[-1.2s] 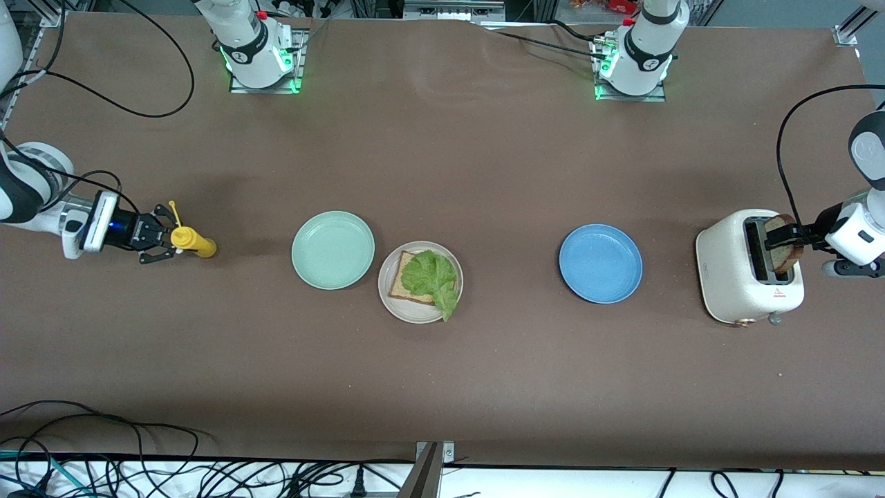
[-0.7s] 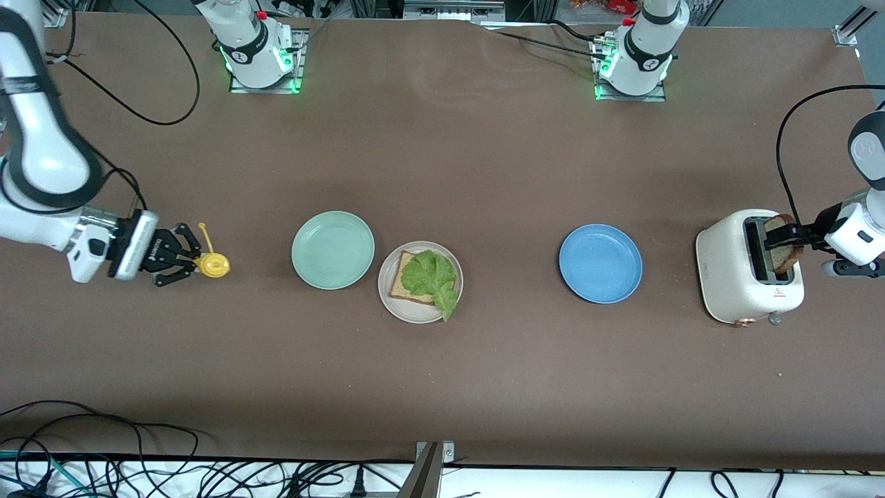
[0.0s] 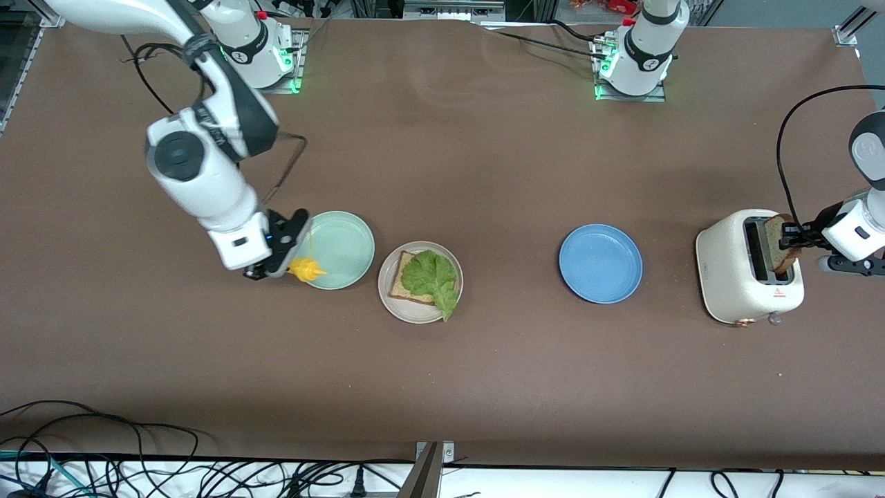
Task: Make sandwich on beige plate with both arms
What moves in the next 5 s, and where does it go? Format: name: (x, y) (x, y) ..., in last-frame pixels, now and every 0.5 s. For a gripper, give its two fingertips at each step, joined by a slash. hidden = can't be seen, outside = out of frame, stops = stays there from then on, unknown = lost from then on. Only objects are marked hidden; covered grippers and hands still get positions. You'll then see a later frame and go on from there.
yellow mustard bottle: (303, 268) (320, 257) (337, 245) (334, 251) (302, 258) (236, 264) (196, 263) (196, 229) (202, 208) stops
slice of toast: (784, 243) (798, 237) (813, 230) (784, 227) (734, 228) (648, 236) (558, 246) (473, 254) (434, 261) (421, 267) (416, 269)
robot's left gripper: (781, 245)/(788, 246) (786, 242)/(791, 243) (827, 226)/(832, 226) (809, 220)/(814, 220) (755, 224)/(758, 225) (660, 236)/(661, 237) (574, 247)/(576, 248) (485, 252)/(486, 253) (444, 261)/(446, 262) (432, 267)/(434, 268) (426, 267)/(428, 267)
robot's right gripper: (287, 268)/(287, 267) (320, 257)/(320, 256) (335, 250)/(335, 249) (339, 252)/(340, 251) (304, 262)/(304, 261) (225, 268)/(226, 266) (194, 266)/(195, 264) (202, 230)/(202, 228) (212, 212)/(212, 210) (209, 219)/(211, 210) (175, 230)/(185, 196)

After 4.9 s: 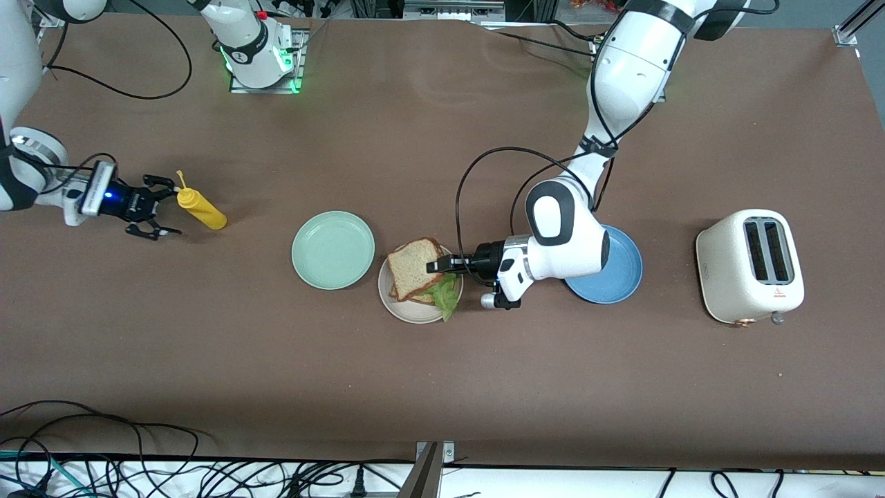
robot's left gripper: (426, 267)/(429, 267) (425, 272)/(428, 272) (432, 281)/(451, 286) (476, 299)/(505, 305) (571, 307)/(606, 312) (659, 290)/(702, 294) (693, 251)/(740, 254) (732, 242)/(780, 241) (738, 219)/(788, 221) (744, 208)/(795, 207) (740, 183)/(793, 184)
robot's right gripper: (182, 230)/(192, 199) (110, 240)/(118, 201) (80, 258)/(91, 218) (30, 242)/(74, 222) (28, 226)/(77, 230) (53, 211)/(102, 217) (55, 209)/(103, 217) (60, 208)/(106, 219) (62, 208)/(108, 220) stops

